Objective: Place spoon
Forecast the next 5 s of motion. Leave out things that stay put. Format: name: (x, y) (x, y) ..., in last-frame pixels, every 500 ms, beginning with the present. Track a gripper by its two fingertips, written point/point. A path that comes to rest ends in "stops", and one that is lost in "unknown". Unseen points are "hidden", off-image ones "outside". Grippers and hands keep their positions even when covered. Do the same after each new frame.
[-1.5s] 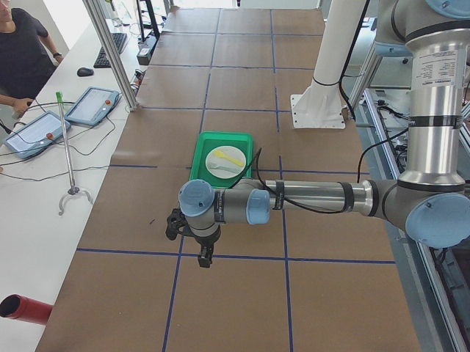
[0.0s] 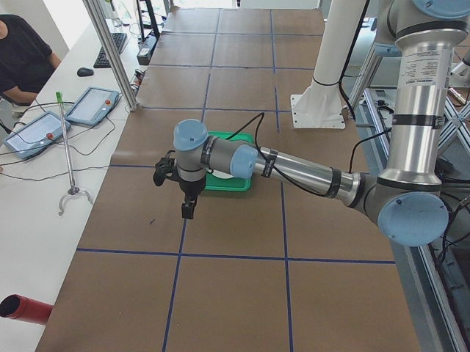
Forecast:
robot's left gripper: (191, 211)/(198, 189) (202, 168)/(205, 151) (210, 158)/(211, 143) (217, 160)/(219, 146) (223, 163)/(225, 150) (226, 162)/(227, 151) (227, 163)/(228, 152) stops

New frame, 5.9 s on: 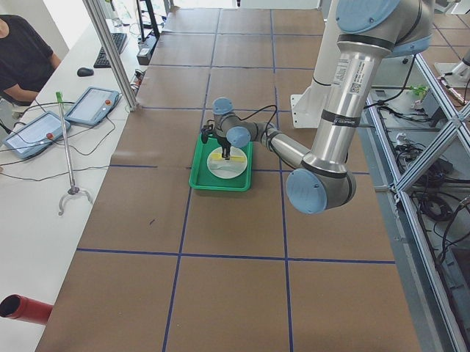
yellow plastic spoon: (228, 158) (228, 154) (228, 150) (227, 145) stops
robot's left gripper: (228, 160)/(228, 157) (228, 157)/(228, 155) (229, 151)/(229, 148) (228, 141)/(228, 139) (226, 140)/(226, 137) (226, 144)/(226, 141) (228, 144)/(228, 141) (226, 145)/(228, 133) (220, 132)/(221, 118) (195, 122)/(200, 107) (165, 149)/(177, 135)

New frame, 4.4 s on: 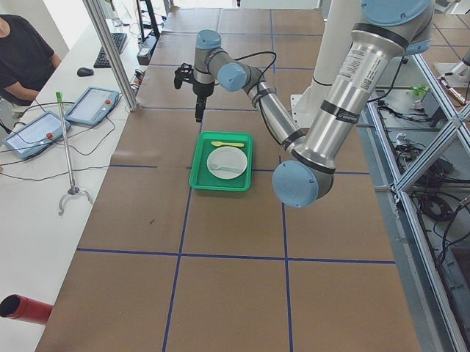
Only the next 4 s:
robot's left gripper: (201, 122)/(204, 107) (170, 141)/(181, 127) (165, 202)/(178, 182) (193, 252)/(201, 226) (206, 265)/(212, 237) stops

